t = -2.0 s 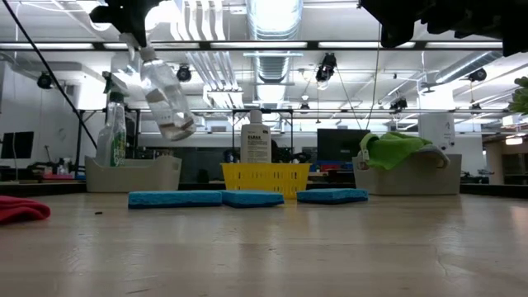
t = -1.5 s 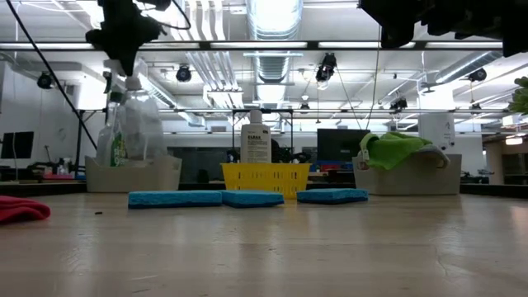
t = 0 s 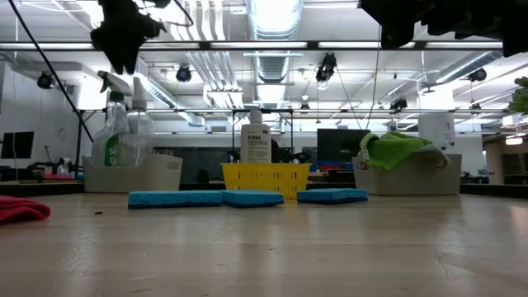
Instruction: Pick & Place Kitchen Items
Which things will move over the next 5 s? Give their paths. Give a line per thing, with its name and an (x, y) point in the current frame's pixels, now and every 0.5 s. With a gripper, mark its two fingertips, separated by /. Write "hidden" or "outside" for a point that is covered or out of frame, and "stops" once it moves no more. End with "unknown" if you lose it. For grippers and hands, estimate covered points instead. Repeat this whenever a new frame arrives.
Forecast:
white plastic bottle: (256, 154) (256, 154) (256, 154) (256, 154) (256, 154) (256, 154) (256, 154) (252, 152) (206, 121) (181, 111) (174, 108)
robot's left gripper: (121, 76)/(131, 75) outside (155, 18)/(142, 3) (161, 57)/(148, 46) (172, 80)/(167, 73) (172, 82)/(168, 76) (172, 84)/(168, 79) (171, 88)/(171, 84) (171, 85)/(173, 80) (171, 96)/(173, 93) (184, 103)/(190, 98)
robot's right gripper: outside/(362, 3) outside (300, 9)/(296, 26) (268, 60)/(270, 69) (256, 98)/(261, 106) (253, 111)/(261, 118) (249, 116)/(257, 122) (244, 114)/(247, 116) (210, 73)/(211, 76) (179, 63)/(182, 66) (175, 58)/(177, 61)

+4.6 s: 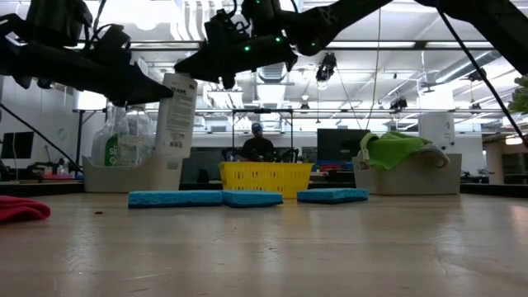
white plastic bottle: (177, 111) (173, 107) (171, 105) (171, 105) (170, 105) (168, 107) (166, 101) (165, 109) (165, 128) (165, 146) (165, 150)
robot's left gripper: (170, 98)/(173, 95) (188, 103)/(196, 99) (192, 91)/(197, 87) (193, 84)/(198, 80) (193, 84)/(197, 81) (189, 86)/(194, 84) (182, 83)/(189, 81) (174, 85)/(182, 84) (181, 101)/(189, 100) (174, 113)/(183, 113) (176, 124)/(189, 123)
robot's right gripper: (178, 64)/(180, 67) (174, 57)/(177, 61) (173, 56)/(176, 60) (174, 57)/(176, 61) (172, 52)/(176, 59) (169, 0)/(177, 18) outside outside outside outside/(327, 3) outside/(327, 3)

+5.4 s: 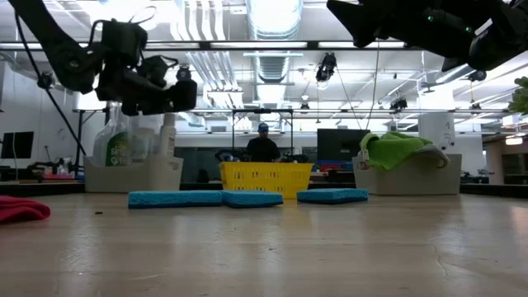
clear spray bottle: (143, 130) (143, 113) (140, 123) (139, 125) (135, 122) (135, 119) (136, 113) (144, 93) (133, 125) (132, 125) (131, 136)
robot's left gripper: (177, 110)/(192, 108) (175, 84)/(190, 82) (173, 100)/(187, 98) (163, 102)/(186, 98) (165, 93)/(189, 86) (164, 91)/(188, 91) (167, 80)/(191, 74) (165, 65)/(187, 56) (164, 98)/(188, 93) (161, 101)/(186, 98) (161, 118)/(185, 121)
robot's right gripper: outside/(327, 4) outside/(327, 6) outside/(327, 6) outside/(326, 9) outside/(325, 10) outside/(324, 6) outside/(294, 12) outside/(293, 12) outside/(293, 11) outside/(292, 17) (300, 5)/(291, 23)

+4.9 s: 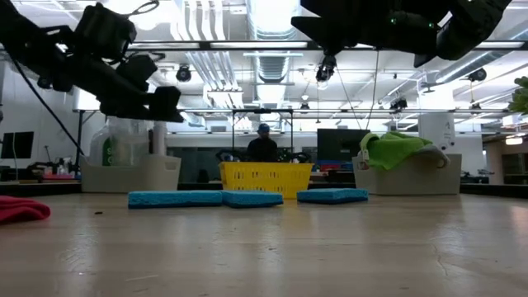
robot's left gripper: (158, 118)/(183, 120) (172, 121)/(195, 114) (180, 95)/(203, 90) (192, 42)/(216, 35) (220, 16)/outside (181, 31)/(180, 8) (175, 54)/(173, 36) (169, 67)/(145, 47) (71, 122)/(4, 77) (37, 170)/outside (6, 219)/outside
robot's right gripper: (300, 2)/(291, 21) (297, 18)/(291, 32) (296, 30)/(291, 41) (296, 27)/(291, 39) (298, 13)/(291, 27) outside/(307, 14) (274, 33)/(275, 50) (262, 25)/(258, 44) (289, 16)/(276, 38) (291, 16)/(279, 40) (293, 13)/(280, 37)

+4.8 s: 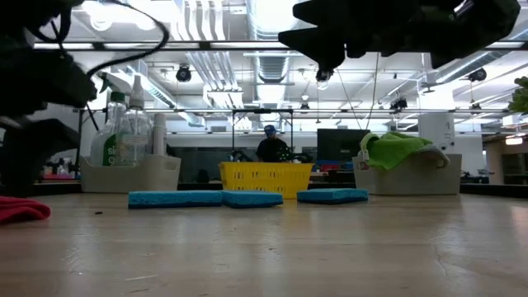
red cloth: (18, 210) (15, 199) (67, 144) (189, 44) (251, 7) (253, 5) (259, 5) (283, 16) (311, 21) (344, 49) (375, 100)
robot's left gripper: (12, 206)/outside outside (5, 150)/(4, 150) (189, 15)/(189, 15) outside outside outside (258, 8)/(258, 8) (238, 2)/outside (202, 39)/(200, 35) (199, 48)/(198, 44)
robot's right gripper: (293, 13)/(279, 37) (293, 15)/(280, 38) (295, 13)/(281, 36) outside outside outside/(291, 2) outside outside outside (337, 17)/(337, 17) (363, 96)/(363, 96)

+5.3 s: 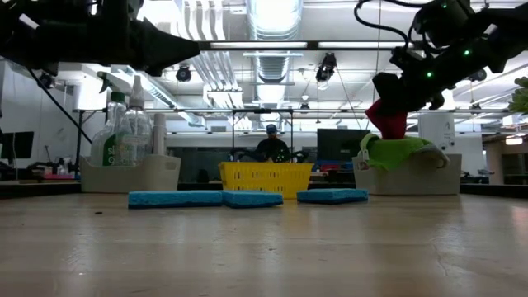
red cloth: (388, 121) (385, 124) (383, 130) (389, 141) (385, 135) (384, 128) (397, 121) (415, 125) (439, 149) (444, 154) (444, 154)
robot's right gripper: (374, 115)/(374, 115) (368, 119)/(378, 120) (364, 105)/(383, 106) (375, 139)/(394, 135) (384, 172)/(402, 163) (370, 123)/(390, 122) (377, 113)/(397, 113) (403, 127)/(421, 121) (393, 130)/(410, 121) (339, 95)/(350, 105) (313, 106)/(314, 121)

